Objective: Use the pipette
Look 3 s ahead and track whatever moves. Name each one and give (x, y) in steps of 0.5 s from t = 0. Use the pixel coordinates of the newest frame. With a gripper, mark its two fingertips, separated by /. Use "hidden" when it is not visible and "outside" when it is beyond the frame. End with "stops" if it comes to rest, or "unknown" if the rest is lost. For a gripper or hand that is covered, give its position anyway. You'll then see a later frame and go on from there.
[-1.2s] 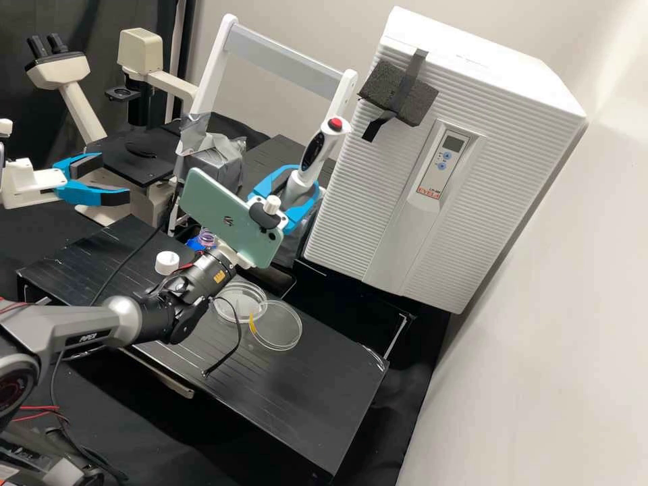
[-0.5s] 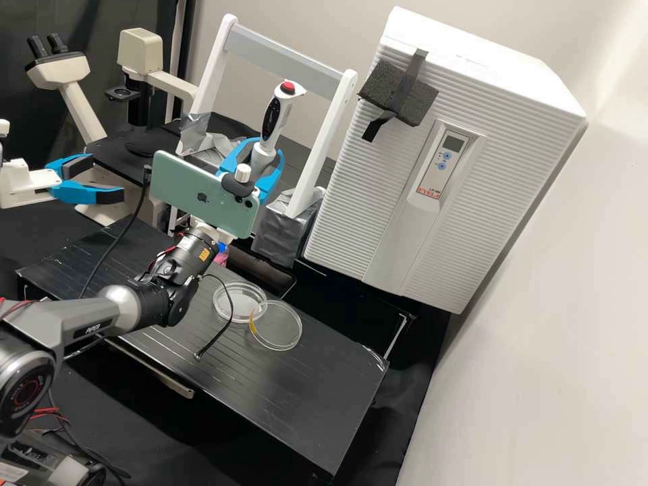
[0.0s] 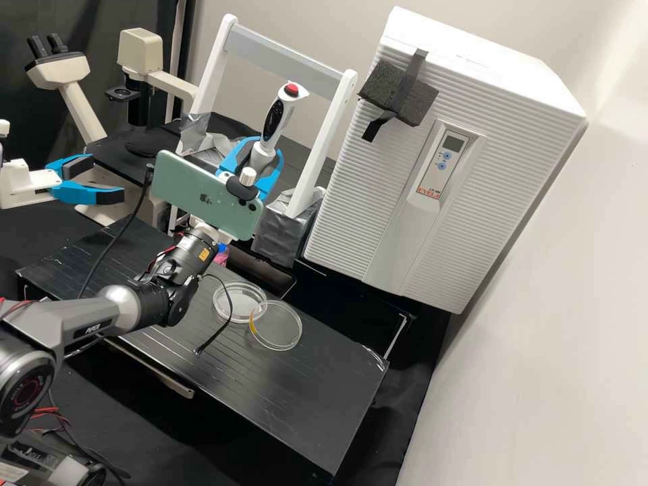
white pipette with red button: (263, 152) (268, 161) (282, 171) (301, 182) (322, 193) (343, 183) (342, 180)
robot's left gripper: (109, 190)/(84, 162) (110, 196)/(88, 166) (110, 195)/(88, 166) (117, 197)/(96, 168) (117, 199)/(96, 170) (118, 206)/(99, 171) (118, 209)/(100, 171)
robot's right gripper: (278, 158)/(257, 146) (277, 167)/(258, 152) (295, 172)/(275, 159) (325, 213)/(308, 199) (338, 195)/(319, 180) (371, 212)/(353, 192) (353, 188)/(332, 168)

